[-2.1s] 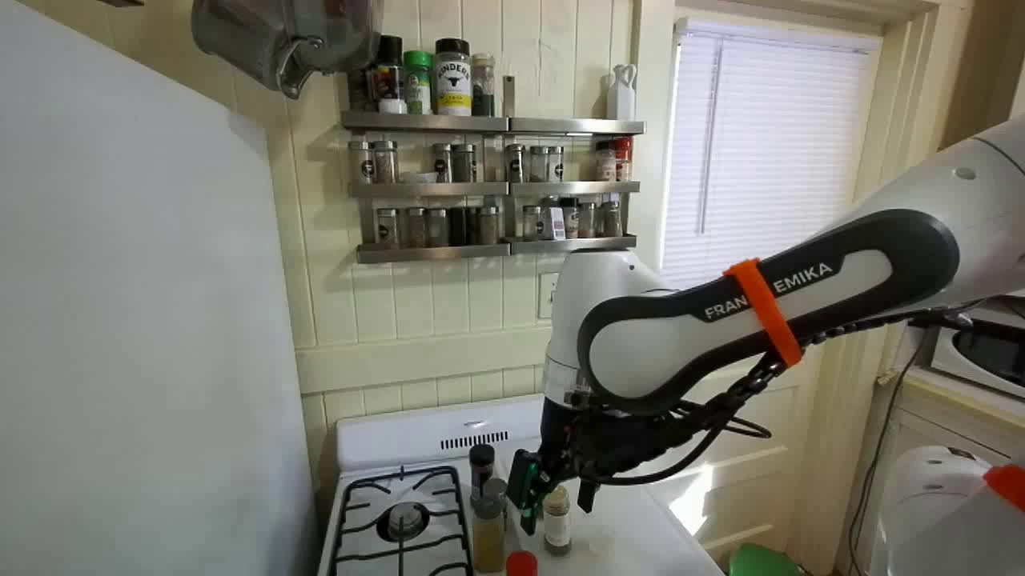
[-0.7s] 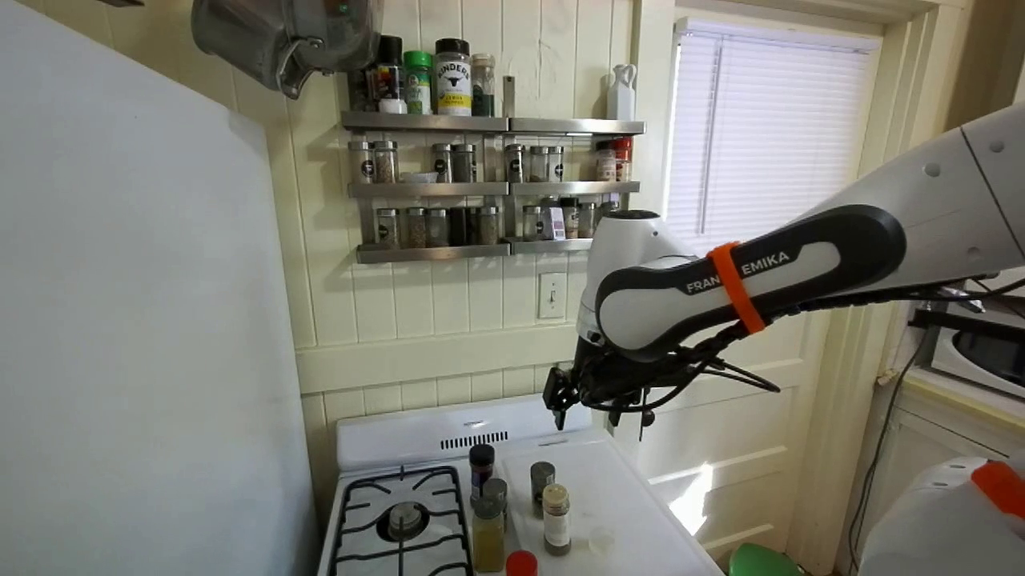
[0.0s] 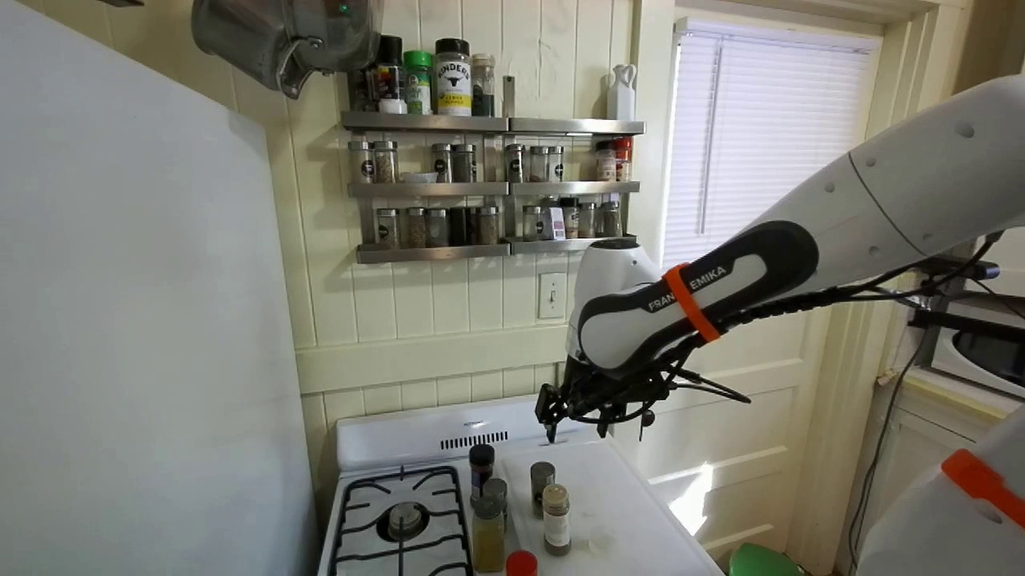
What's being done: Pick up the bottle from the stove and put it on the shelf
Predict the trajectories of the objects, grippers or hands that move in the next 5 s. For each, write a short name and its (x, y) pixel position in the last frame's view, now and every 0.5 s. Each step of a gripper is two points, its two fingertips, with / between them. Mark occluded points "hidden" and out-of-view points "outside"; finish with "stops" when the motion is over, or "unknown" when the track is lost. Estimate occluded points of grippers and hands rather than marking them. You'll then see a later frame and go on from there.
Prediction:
small glass spice bottle with gray lid: (543, 486) (543, 486) (543, 486) (543, 486) (543, 486) (543, 486) (545, 485) (560, 476) (572, 464) (584, 452) (583, 446)
gripper: (599, 434)/(553, 440) (586, 446)/(541, 454) (576, 458)/(532, 466) (572, 468)/(528, 477) (569, 471)/(525, 479) (557, 477)/(531, 483) (555, 477)/(532, 482) (573, 468)/(550, 471) (592, 457)/(569, 458) (601, 446)/(579, 446) (598, 432)/(576, 432)

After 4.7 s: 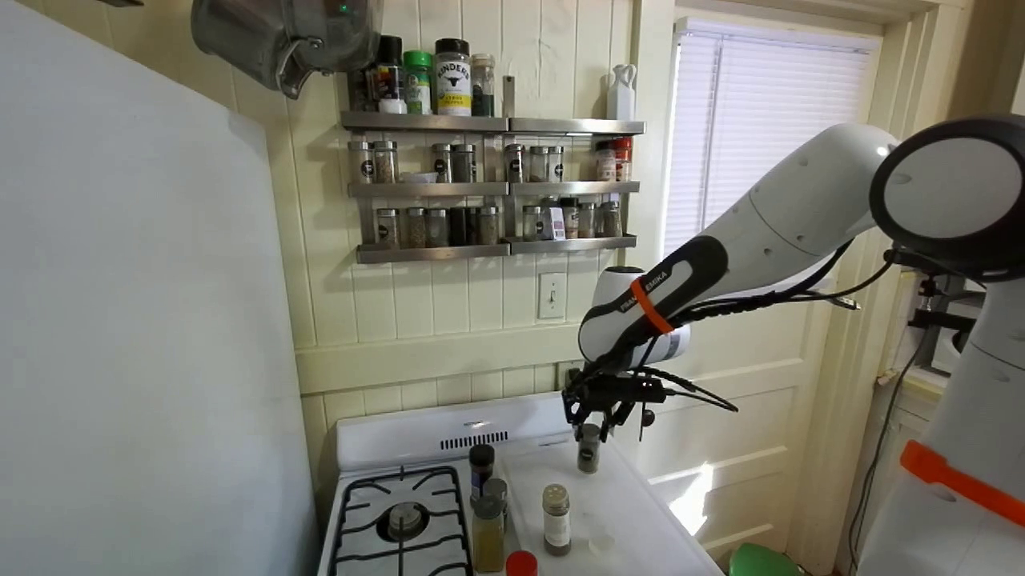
gripper: (602, 440)/(579, 439) (595, 429)/(573, 430) (587, 433)/(566, 434) (584, 433)/(558, 433) (583, 428)/(544, 429) (581, 446)/(541, 451) (595, 447)/(554, 456) (608, 442)/(568, 450) (614, 439)/(574, 448) (609, 435)/(572, 446) (599, 436)/(563, 447)

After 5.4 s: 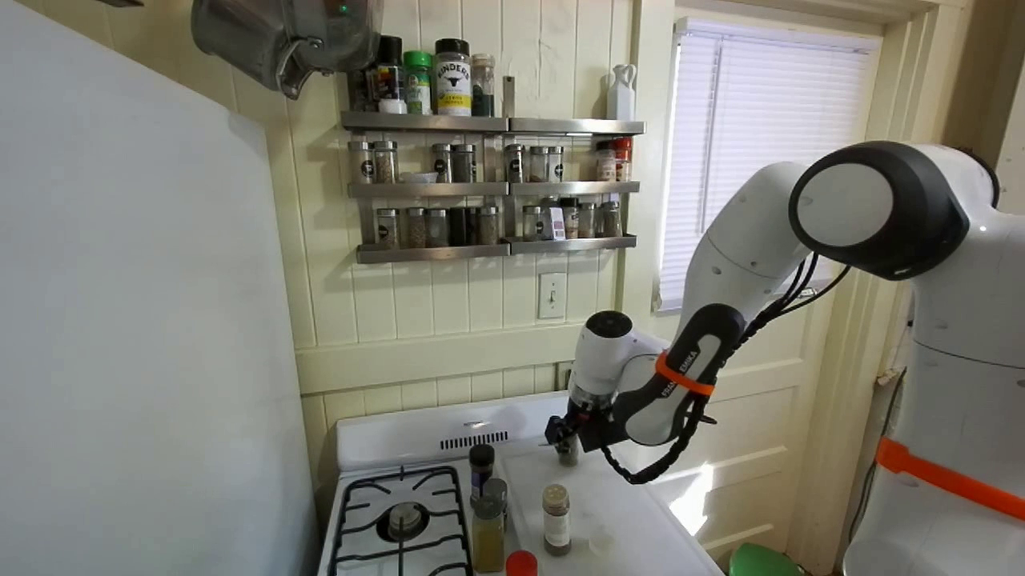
small glass spice bottle with gray lid: (569, 442) (569, 442) (569, 442) (569, 442) (568, 441) (565, 440) (562, 436) (555, 416) (560, 381) (565, 362) (565, 348)
gripper: (595, 438)/(559, 449) (590, 441)/(554, 453) (588, 439)/(553, 451) (585, 442)/(550, 454) (579, 446)/(555, 454) (576, 448)/(558, 454) (573, 446)/(555, 452) (567, 425)/(548, 430) (571, 389)/(551, 394) (576, 369)/(557, 373) (577, 362)/(557, 366)

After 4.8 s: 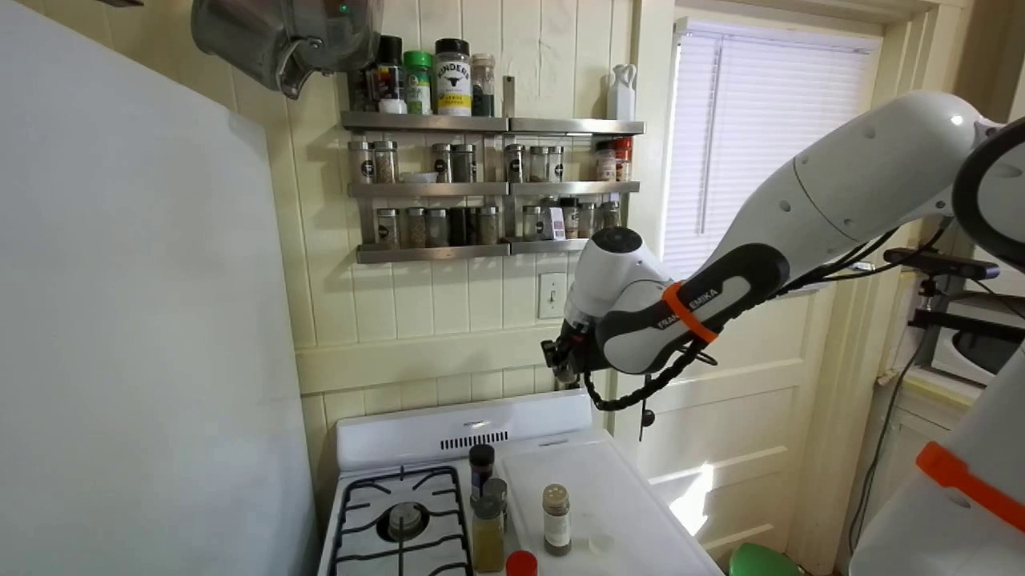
small glass spice bottle with gray lid: (565, 360) (566, 331) (569, 310) (568, 283) (567, 273) (569, 266) (574, 245) (579, 224) (586, 204) (597, 188) (597, 187)
gripper: (577, 369)/(557, 373) (577, 342)/(558, 346) (581, 320)/(562, 324) (583, 291)/(562, 295) (581, 284)/(561, 288) (583, 276)/(563, 280) (582, 258)/(562, 261) (586, 235)/(566, 237) (602, 212)/(581, 214) (613, 198)/(592, 199) (613, 199)/(592, 200)

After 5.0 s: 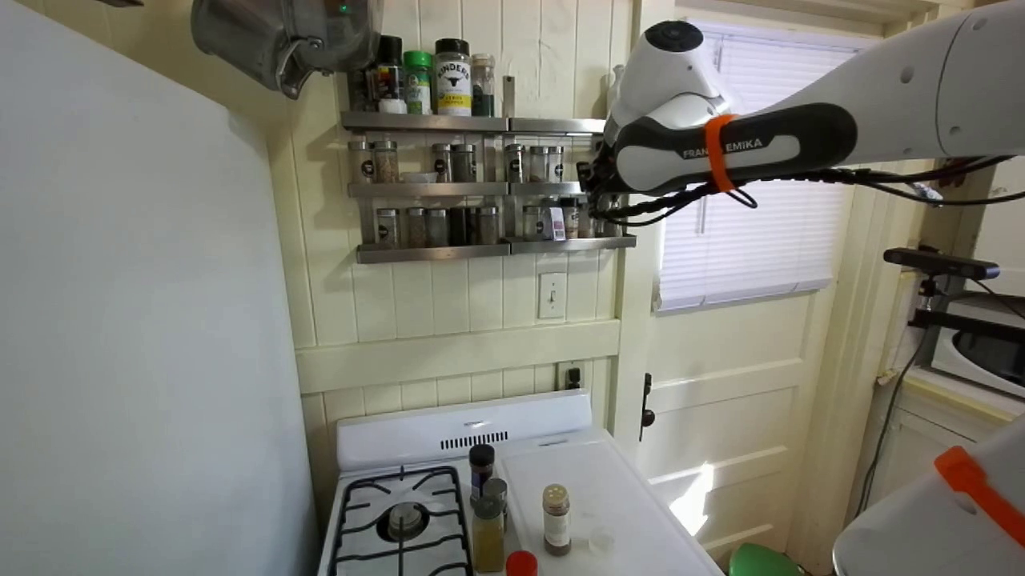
small glass spice bottle with gray lid: (597, 187) (603, 174) (601, 166) (594, 163) stops
gripper: (613, 199)/(592, 200) (618, 183)/(596, 184) (615, 173)/(594, 173) (612, 167)/(591, 168) (612, 166)/(592, 167) (612, 169)/(591, 170) (611, 169)/(591, 171) (607, 169)/(587, 170) stops

